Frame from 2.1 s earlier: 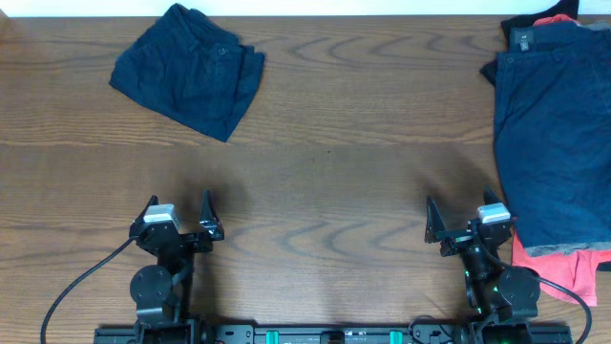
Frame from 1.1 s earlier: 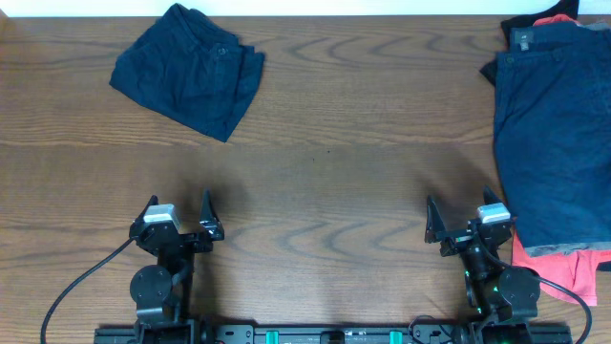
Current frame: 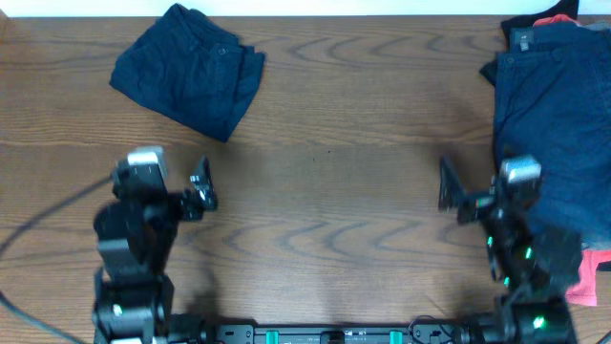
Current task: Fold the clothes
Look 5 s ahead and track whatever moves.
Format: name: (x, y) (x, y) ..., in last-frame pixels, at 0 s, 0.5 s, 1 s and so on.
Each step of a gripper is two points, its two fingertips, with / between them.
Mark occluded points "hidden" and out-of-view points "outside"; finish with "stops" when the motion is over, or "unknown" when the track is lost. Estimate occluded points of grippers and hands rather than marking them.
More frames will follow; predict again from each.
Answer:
navy blue shorts: (565, 136) (565, 136) (565, 136) (565, 136) (565, 136) (565, 136) (565, 136) (565, 136) (565, 136) (529, 133) (454, 151)
robot's left gripper: (153, 160)/(205, 155) (167, 132)/(217, 129) (177, 128)/(224, 125) (197, 128)/(242, 127) (199, 123)/(243, 123) (199, 122)/(243, 122) (199, 122)/(243, 122) (199, 122)/(243, 122) (199, 118)/(243, 117) (165, 116)/(210, 108) (133, 120)/(178, 108)
robot's right gripper: (442, 151)/(500, 139) (431, 54)/(484, 42) (561, 50)/(609, 56) (595, 91)/outside (602, 103)/outside outside outside outside (593, 104)/(593, 104) (420, 77)/(420, 77) (297, 131)/(297, 131)

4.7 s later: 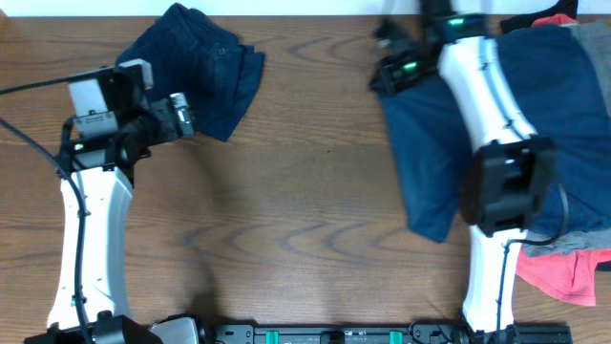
navy blue shorts: (504, 132) (430, 161) (416, 162) (416, 162) (416, 162) (416, 162) (349, 170) (342, 169) (335, 168) (343, 157) (368, 136)
robot's left gripper: (146, 118)/(191, 107) (132, 120)/(178, 108) (173, 98)/(218, 97) (247, 90)/(285, 100) (282, 102)/(311, 114) (291, 114)/(292, 114) (225, 138)/(227, 138) (195, 165)/(229, 163) (189, 136)/(226, 133) (187, 126)/(228, 122) (188, 117)/(229, 113)
robot's right gripper: (366, 88)/(366, 88) (282, 162)/(285, 159) (313, 118)/(345, 101) (404, 83)/(443, 79) (409, 85)/(445, 81) (412, 88)/(443, 85) (399, 105)/(425, 103) (373, 144)/(400, 140) (389, 145)/(418, 145) (404, 89)/(428, 94) (398, 76)/(436, 82)

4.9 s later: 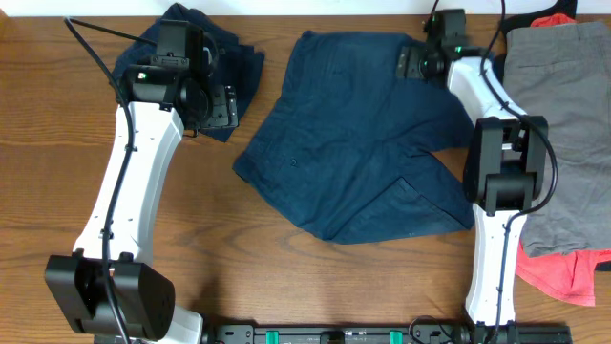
navy blue shorts: (368, 136) (368, 136) (368, 136) (369, 136) (370, 136) (370, 136) (366, 134) (356, 135) (357, 136) (372, 126) (362, 117)
robot's left gripper: (188, 117)/(229, 113) (185, 136)/(227, 134) (202, 149)/(239, 145) (215, 172)/(245, 165) (236, 173)/(263, 169) (249, 169)/(250, 169) (246, 181)/(247, 181) (224, 166)/(225, 166) (245, 195)/(246, 195) (242, 128)/(244, 128) (249, 97)/(250, 97)
robot's right gripper: (398, 66)/(435, 72) (423, 69)/(472, 76) (394, 135)/(437, 140) (385, 180)/(418, 188) (383, 193)/(411, 200) (383, 189)/(406, 197) (405, 202)/(405, 202) (462, 195)/(462, 195) (505, 192)/(505, 192) (482, 104)/(482, 104) (458, 72)/(458, 72)

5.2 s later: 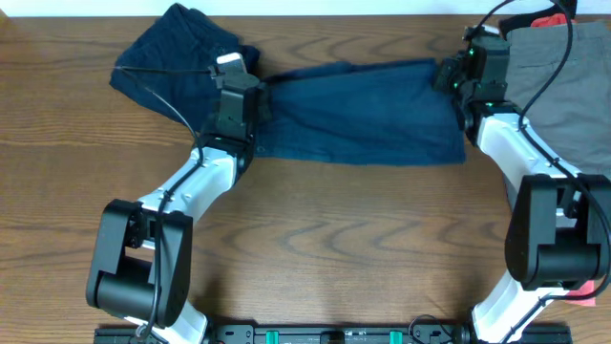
navy blue shorts: (358, 113) (349, 108) (342, 103) (346, 107) (382, 127) (382, 127) (382, 127) (383, 127) (387, 134) (354, 140) (347, 142)
robot's left gripper: (242, 84)/(243, 84) (206, 92)/(245, 77) (196, 125)/(238, 113) (197, 150)/(241, 143) (214, 126)/(259, 125) (243, 108)/(284, 114) (259, 125)/(294, 133) (280, 127)/(309, 136) (294, 142)/(295, 142) (254, 132)/(255, 132) (254, 132)/(255, 132)
robot's right gripper: (450, 58)/(450, 58) (420, 55)/(460, 63) (422, 118)/(462, 125) (432, 154)/(460, 160) (462, 184)/(492, 195) (476, 137)/(525, 148) (471, 138)/(512, 148) (465, 129)/(500, 136) (473, 119)/(487, 122) (439, 133)/(439, 133) (417, 139)/(417, 139)

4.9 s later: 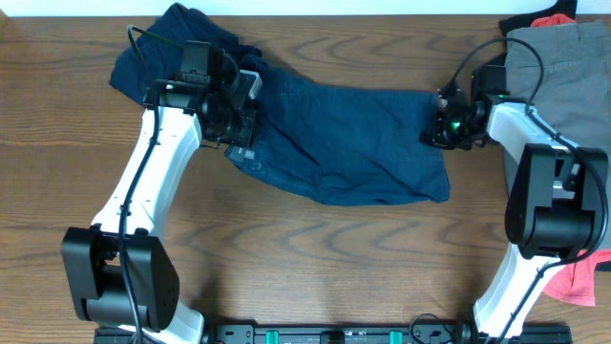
navy blue shorts: (344, 141) (361, 143) (378, 142) (391, 143) (387, 147) (386, 147) (384, 146) (381, 144) (377, 142) (338, 147) (310, 151)
robot's left gripper: (252, 132)/(253, 132) (300, 120)/(301, 121) (381, 128)/(382, 129) (406, 130)/(417, 137) (399, 110)/(435, 133) (325, 74)/(369, 93) (276, 97)/(322, 105) (278, 108)/(322, 116) (275, 109)/(319, 118) (254, 109)/(298, 115) (304, 136)/(343, 157)
robot's right gripper: (420, 138)/(420, 138) (416, 142)/(416, 142) (414, 143)/(414, 143) (412, 142)/(415, 143) (421, 128)/(437, 135) (403, 112)/(430, 115) (394, 140)/(436, 138) (401, 153)/(438, 152) (398, 150)/(400, 151) (316, 159)/(351, 158) (410, 91)/(448, 105)

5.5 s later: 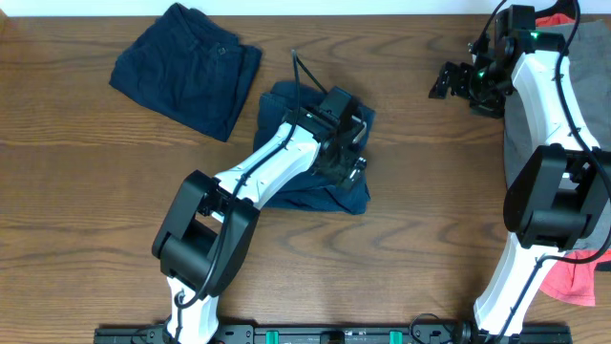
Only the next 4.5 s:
navy blue shorts: (311, 149) (311, 149) (310, 145) (305, 140) (282, 99) (195, 77) (158, 70) (154, 71) (159, 65) (163, 64)
robot's left gripper: (323, 157)/(358, 177) (337, 162)/(373, 178) (334, 157)/(353, 167) (333, 158)/(334, 159) (270, 82)/(271, 82) (174, 68)/(175, 68) (119, 76)/(120, 75) (149, 73)/(150, 72) (179, 38)/(182, 36) (183, 33)/(222, 21)
robot's right gripper: (432, 94)/(470, 110) (433, 95)/(472, 110) (435, 97)/(475, 110) (435, 103)/(475, 115) (435, 103)/(475, 115) (434, 100)/(474, 112) (430, 98)/(470, 109) (423, 97)/(462, 107) (423, 89)/(463, 98) (423, 86)/(463, 96)

